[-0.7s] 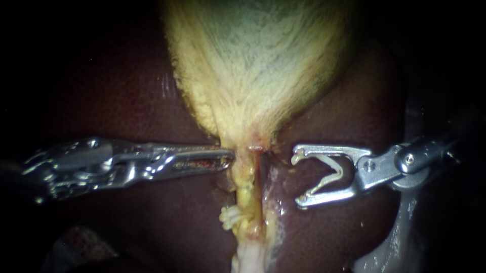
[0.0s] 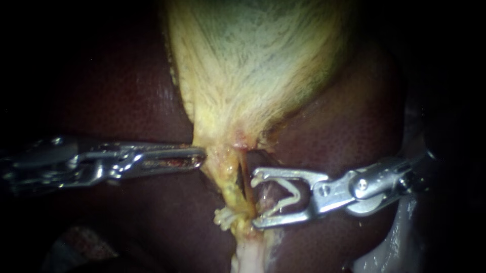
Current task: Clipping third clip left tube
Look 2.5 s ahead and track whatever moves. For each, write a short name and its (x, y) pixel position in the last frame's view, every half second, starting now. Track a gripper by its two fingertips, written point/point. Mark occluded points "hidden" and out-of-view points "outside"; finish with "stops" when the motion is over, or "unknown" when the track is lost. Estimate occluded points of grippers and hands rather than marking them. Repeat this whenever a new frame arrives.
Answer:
white surgical clip: (276, 198) (257, 196) (238, 203) (230, 224) (228, 209) (229, 202)
left gripper: (206, 152)/(204, 163) (205, 155)/(203, 166) (210, 159)/(207, 168) (215, 157)/(213, 168) stops
right gripper: (254, 174)/(254, 224) (238, 174)/(237, 219) (218, 180)/(219, 225) (208, 206)/(213, 249) (206, 189)/(209, 233) (207, 183)/(207, 224)

